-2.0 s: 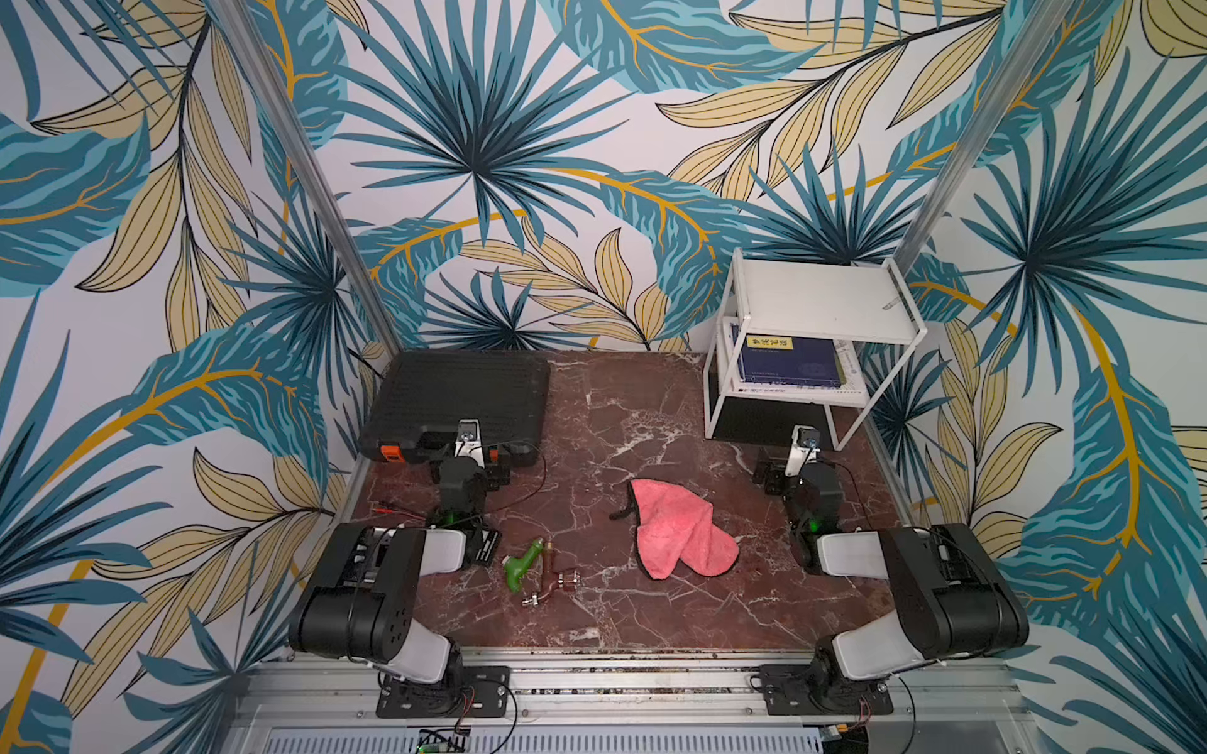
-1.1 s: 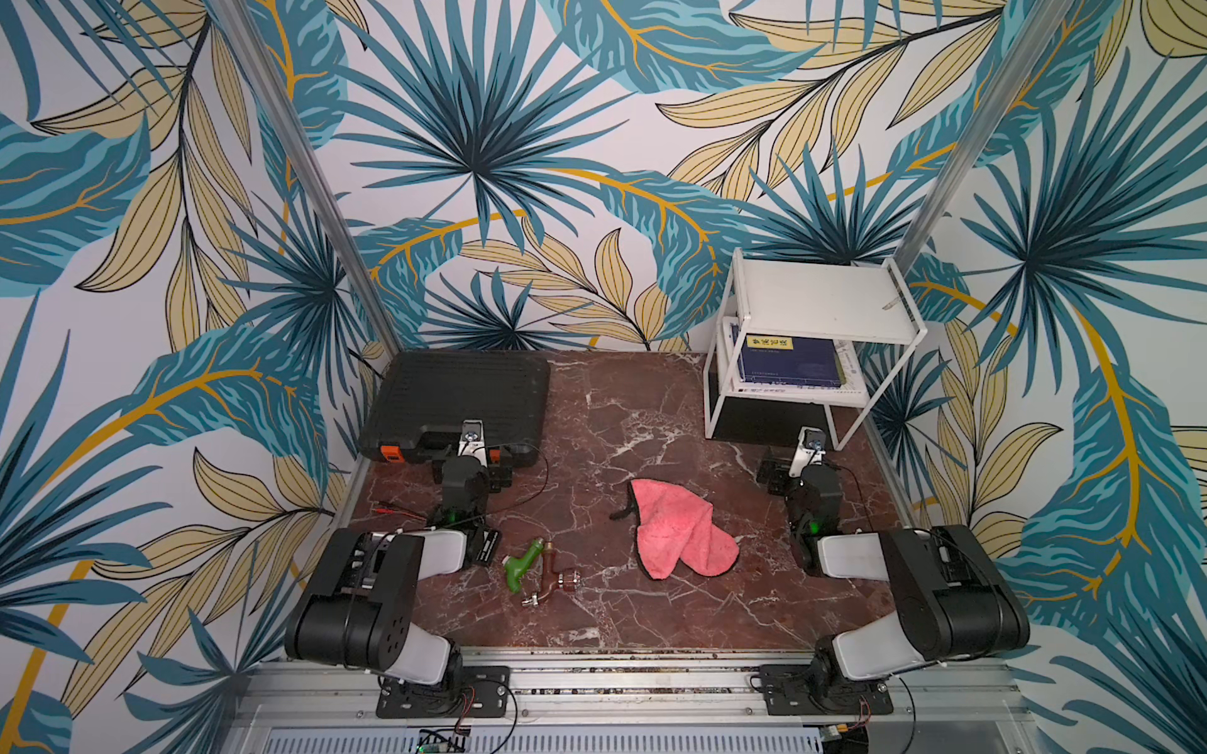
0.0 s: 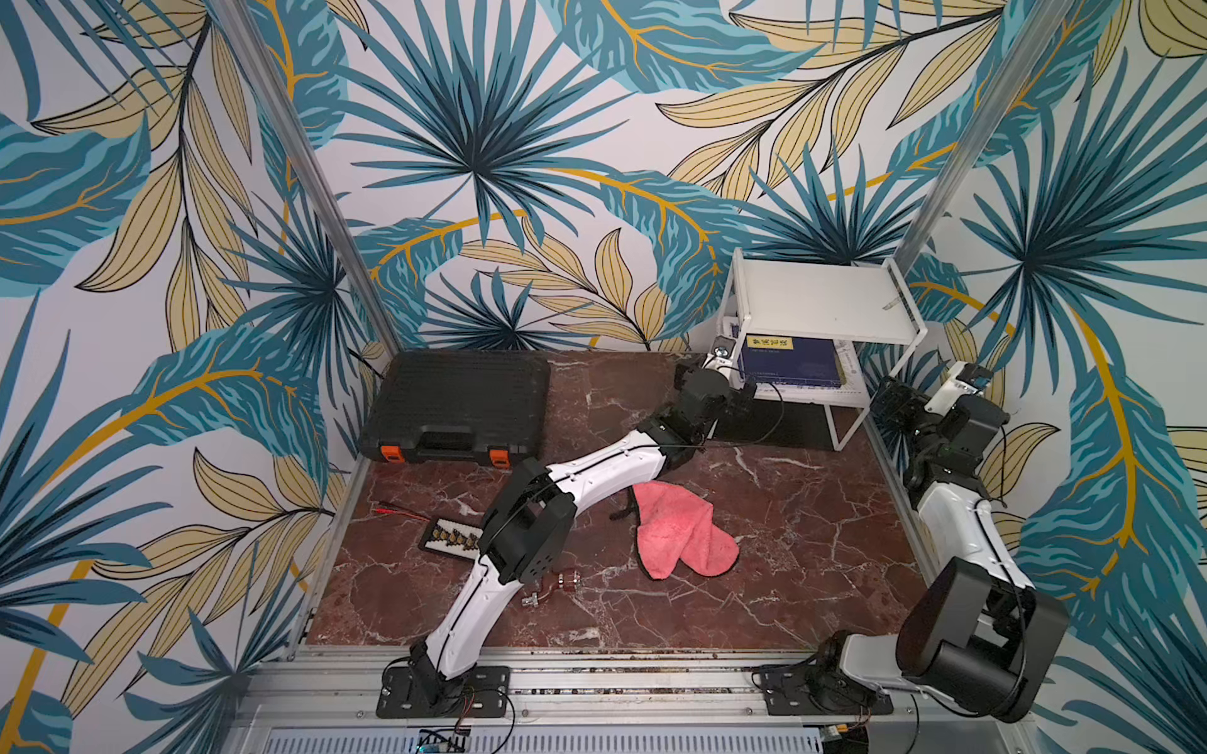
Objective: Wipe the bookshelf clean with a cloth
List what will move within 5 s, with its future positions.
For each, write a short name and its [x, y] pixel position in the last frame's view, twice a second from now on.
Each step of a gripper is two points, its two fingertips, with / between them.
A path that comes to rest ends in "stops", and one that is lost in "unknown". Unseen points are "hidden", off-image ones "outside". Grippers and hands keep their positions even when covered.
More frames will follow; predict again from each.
white bookshelf: [807, 351] [805, 351] [769, 356] [711, 363] [667, 368] [649, 369] stops
pink cloth: [679, 530] [679, 530] [679, 530] [679, 530] [679, 530] [679, 530] [605, 487] [551, 446] [557, 457] [619, 470] [654, 451]
robot's left gripper: [700, 360]/[747, 374] [723, 350]/[735, 354] [693, 363]/[698, 364] [576, 385]/[581, 386] [549, 399]/[581, 405] [508, 435]/[558, 430] [497, 435]/[544, 425] [460, 448]/[505, 428] [464, 456]/[508, 436] [518, 434]/[554, 428] [558, 403]/[581, 403]
robot's right gripper: [885, 379]/[928, 401] [875, 369]/[887, 373] [842, 377]/[849, 378] [725, 390]/[732, 389] [719, 438]/[756, 439] [663, 524]/[704, 514] [663, 512]/[664, 512] [567, 460]/[568, 456] [560, 438]/[561, 434] [616, 457]/[616, 453] [627, 444]/[626, 441]

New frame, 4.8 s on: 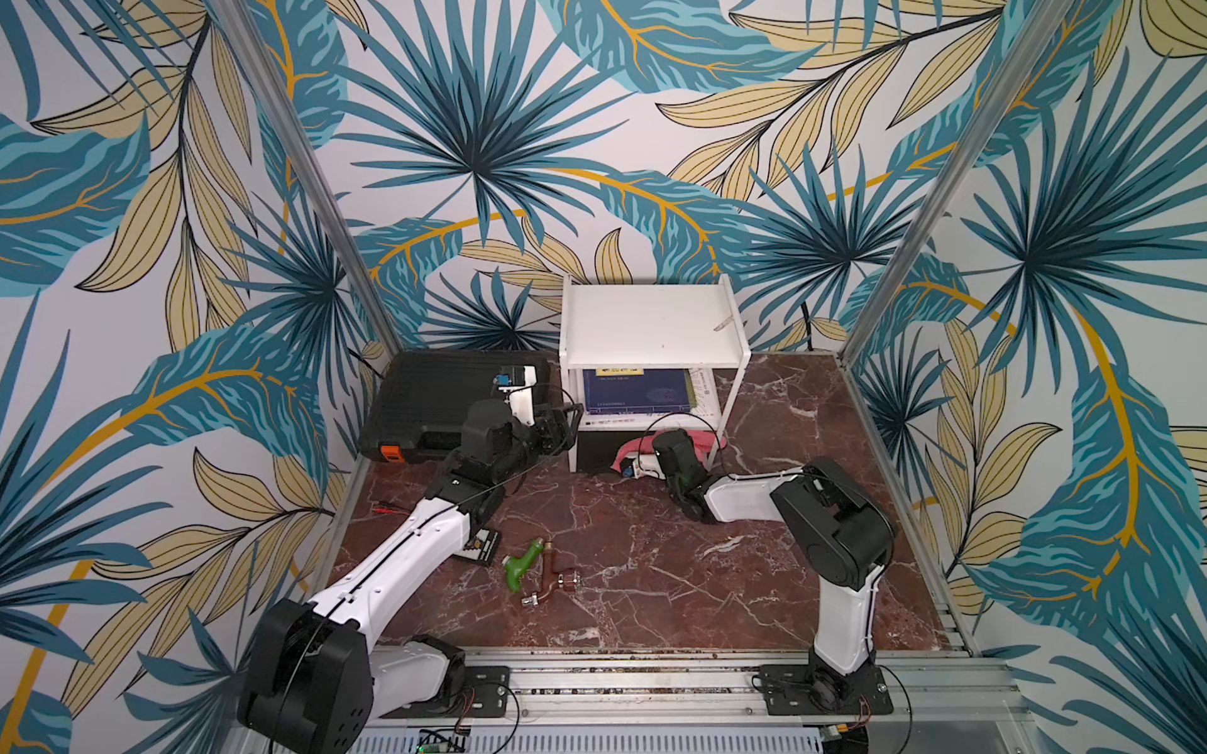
white bookshelf: [649, 369] [649, 369] [643, 369] [643, 369] [642, 368] [639, 366] [636, 366] [628, 362] stops
pink cloth: [666, 451] [637, 451] [626, 454] [610, 469] [638, 467] [696, 452] [737, 437] [703, 409] [700, 385] [675, 424] [670, 420]
robot's left gripper: [550, 408]/[580, 407] [565, 406]/[577, 407] [562, 405]/[569, 406] [562, 404]/[568, 405] [559, 404]/[565, 405] [559, 405]/[565, 406] [556, 405]/[562, 406] [548, 397]/[553, 398] stops
robot's right gripper: [673, 443]/[673, 439] [648, 442]/[647, 439] [639, 447]/[639, 443] [612, 456]/[613, 452] [683, 461]/[687, 459] [715, 438]/[718, 440] [758, 428]/[760, 430] [707, 393]/[709, 394] [696, 369]/[698, 371] [673, 410]/[676, 411] [670, 404]/[672, 405]

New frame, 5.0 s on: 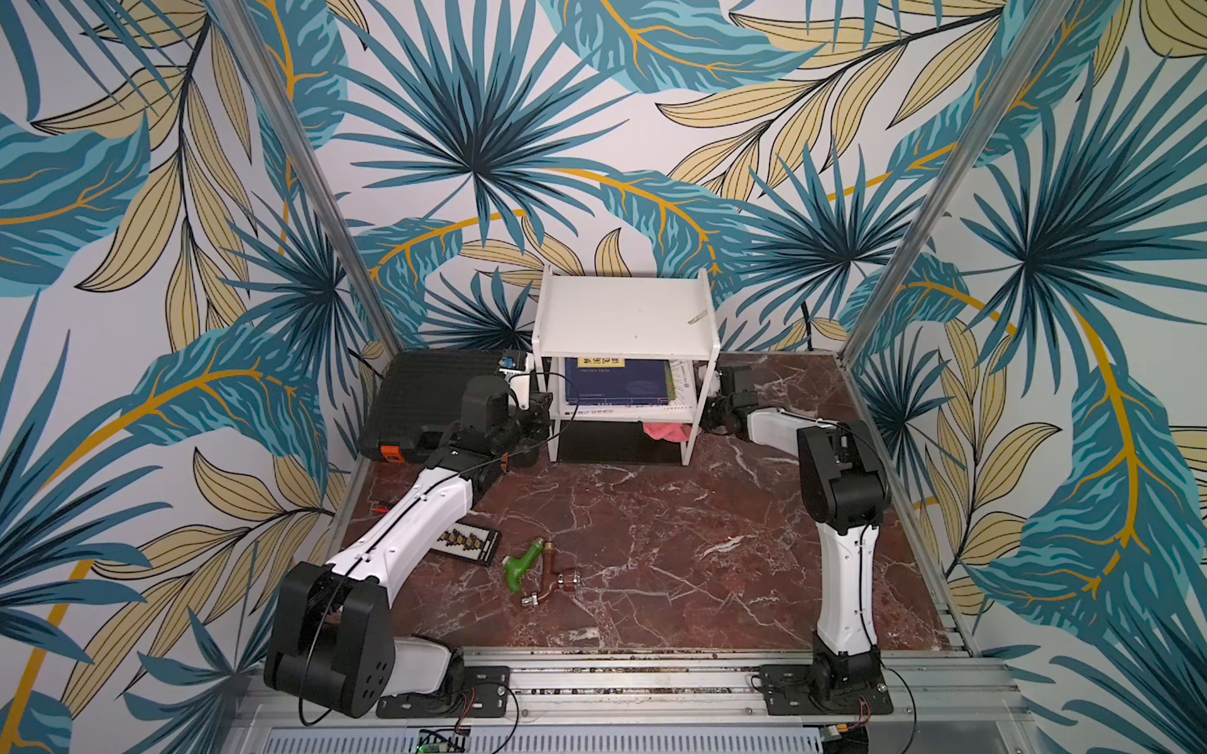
white bookshelf: [624, 362] [627, 362] [636, 360] [641, 358] [645, 360] [651, 362] [658, 365] [664, 367] [671, 370] stops
pink cloth: [670, 420] [746, 431] [732, 441] [663, 460] [617, 466] [582, 459] [548, 453] [545, 434] [564, 408] [583, 381] [579, 397]
robot's left gripper: [545, 396]/[551, 397] [548, 397]/[553, 397] [565, 400]/[577, 402] [596, 445]/[623, 475] [622, 459]/[623, 460] [516, 472]/[519, 472] [528, 457]/[531, 457] [565, 430]/[567, 429] [593, 401]/[595, 401] [600, 396]/[602, 396] [596, 420]/[598, 419]
robot's right gripper: [670, 404]/[672, 405] [718, 435]/[720, 437] [749, 421]/[752, 420] [656, 458]/[657, 456] [648, 437]/[663, 424] [713, 376]/[747, 376] [716, 366]/[720, 364] [749, 384]/[753, 382] [738, 404]/[765, 398] stops

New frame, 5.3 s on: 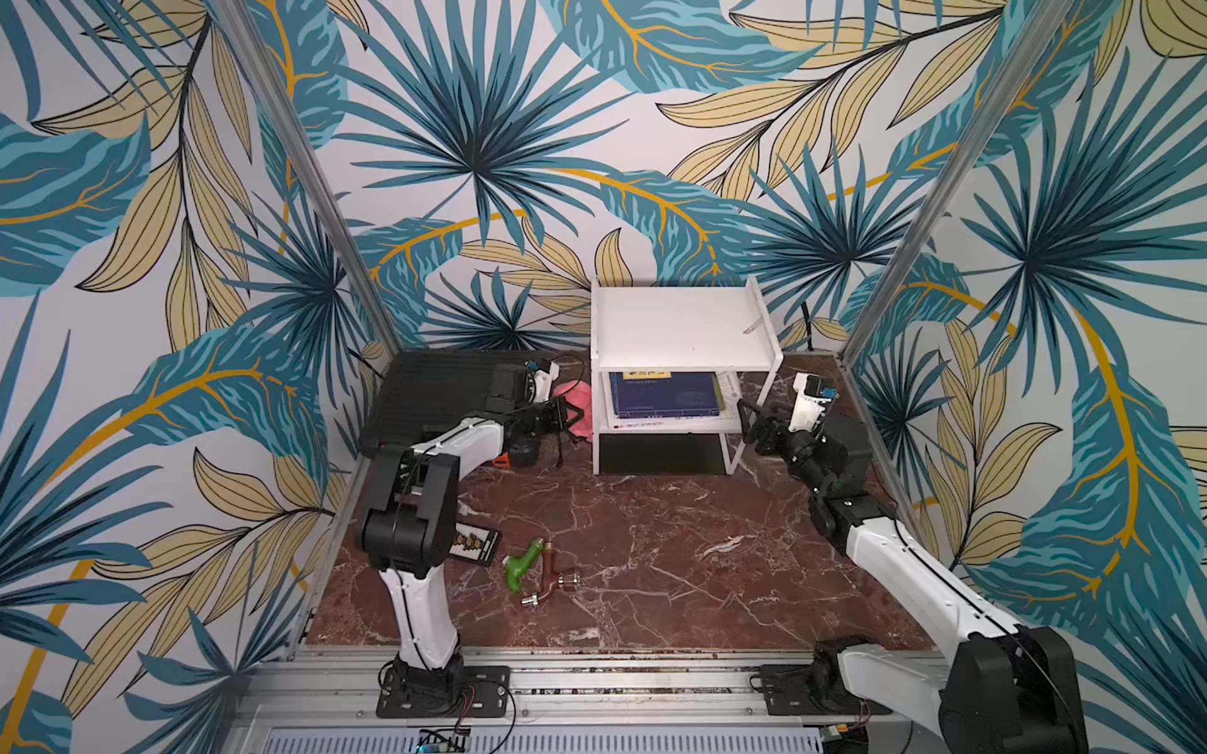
pink cloth: [577, 407] [581, 405] [571, 353] [577, 358] [577, 389] [539, 417] [577, 385] [579, 428] [605, 457] [635, 467] [630, 457]
robot's left gripper: [582, 414]/[584, 413] [581, 462]/[583, 461] [586, 333]/[588, 333] [590, 330]/[592, 329] [584, 396]/[586, 395] [546, 421]/[549, 421] [582, 394]/[584, 394] [589, 432]/[592, 432] [605, 489]/[607, 490] [650, 482]/[652, 484] [566, 466]/[596, 469]
robot's right gripper: [741, 401]/[771, 403] [742, 400]/[770, 404] [742, 392]/[770, 395] [737, 395]/[765, 399] [737, 395]/[763, 399] [739, 395]/[767, 400] [743, 395]/[770, 402] [743, 403]/[771, 410] [710, 438]/[736, 432] [630, 464]/[636, 453] [617, 422]/[621, 420]

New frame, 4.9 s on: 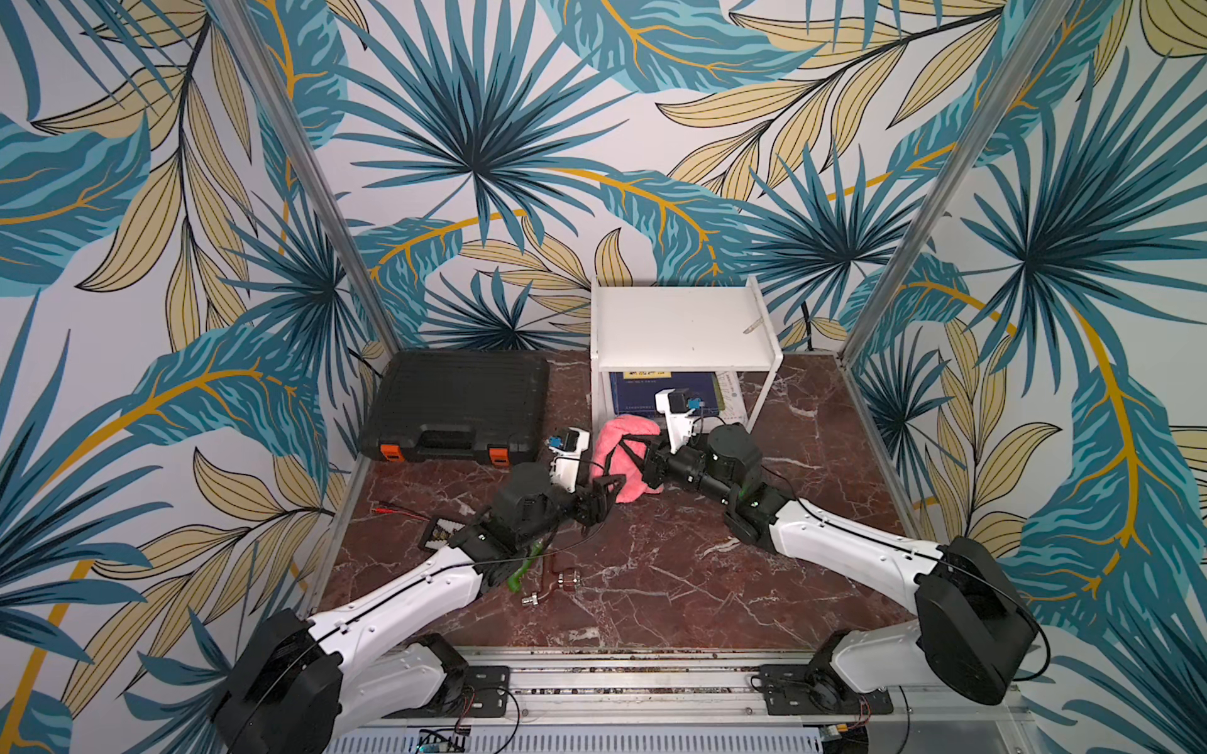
pink cloth: [626, 456] [647, 458] [619, 454] [764, 434] [749, 460] [769, 443] [769, 428] [763, 414] [758, 400] [795, 413] [775, 461]
robot's left gripper: [600, 467]/[624, 477] [512, 475]/[556, 462] [526, 459]/[569, 447] [551, 422]/[595, 424] [562, 400]/[604, 406] [573, 386]/[606, 394] [585, 383]/[607, 390] [592, 371]/[608, 377] [603, 378]/[607, 380] stops
robot's right gripper: [620, 436]/[623, 434] [657, 440]/[662, 437] [635, 432]/[640, 429] [781, 417]/[787, 416] [756, 438]/[761, 438] [785, 434]/[788, 436] [760, 374]/[762, 376] [761, 309]/[765, 311] [742, 380]/[745, 381] [803, 408]/[808, 408] [766, 425]/[770, 425]

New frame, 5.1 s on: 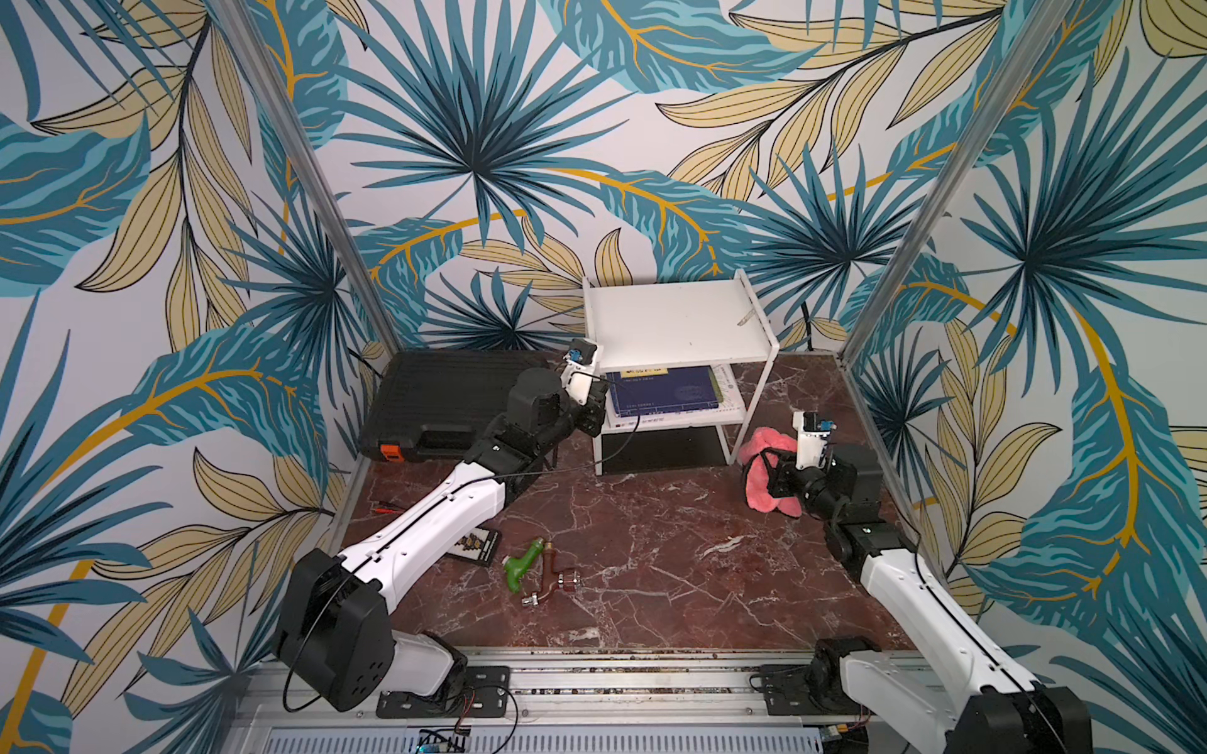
pink cloth: [769, 471] [792, 351] [749, 303] [749, 324] [747, 273] [752, 276] [760, 295] [772, 339] [752, 372] [646, 363] [720, 366]
robot's right gripper: [764, 447]/[768, 447] [801, 332]/[805, 331] [754, 286]/[759, 286] [750, 305]/[755, 304] [748, 255]/[752, 256] [751, 260]/[755, 261] [752, 277]/[757, 277] [749, 289]/[754, 288] [766, 373]/[771, 370] [625, 349]/[628, 344] [711, 329]/[716, 325]

